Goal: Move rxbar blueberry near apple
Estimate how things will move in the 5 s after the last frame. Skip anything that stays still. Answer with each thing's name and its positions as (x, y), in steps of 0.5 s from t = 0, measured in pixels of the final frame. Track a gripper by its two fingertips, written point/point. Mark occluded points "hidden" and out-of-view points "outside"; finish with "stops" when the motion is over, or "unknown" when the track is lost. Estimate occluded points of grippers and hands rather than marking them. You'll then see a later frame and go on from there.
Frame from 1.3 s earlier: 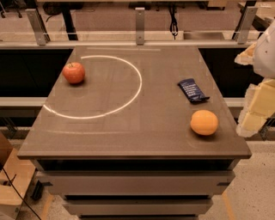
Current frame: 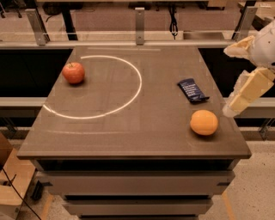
blue rxbar snack bar: (193, 91) (193, 91) (193, 91) (193, 91) (193, 91) (193, 91) (193, 91) (193, 91) (193, 91) (191, 93) (186, 95)
robot gripper: (226, 113)/(224, 51) (215, 104)/(218, 48) (204, 98)/(213, 46) (194, 94)/(208, 46) (186, 93)/(204, 50) (179, 92)/(201, 55) (176, 96)/(199, 62) (176, 102)/(198, 72) (175, 104)/(195, 80) (179, 98)/(189, 84) (177, 96)/(182, 86)

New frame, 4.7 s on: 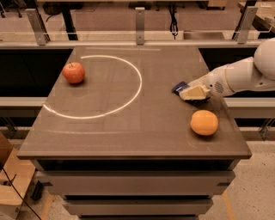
blue rxbar snack bar: (190, 93) (185, 91) (181, 78) (174, 69) (166, 59) (151, 55) (122, 61) (93, 68) (77, 71) (84, 73) (87, 82)
red apple: (73, 73) (73, 73) (73, 73) (73, 73) (73, 73) (73, 73) (73, 73) (73, 73) (73, 73) (70, 72) (61, 69)
robot gripper: (181, 95)/(187, 85) (176, 92)/(181, 82) (172, 79)/(177, 68) (165, 69)/(170, 58) (157, 60)/(163, 48) (143, 55)/(148, 43) (114, 62)/(119, 49) (85, 69)/(90, 56) (69, 72)/(74, 61) (75, 73)/(84, 58) (80, 79)/(98, 54)

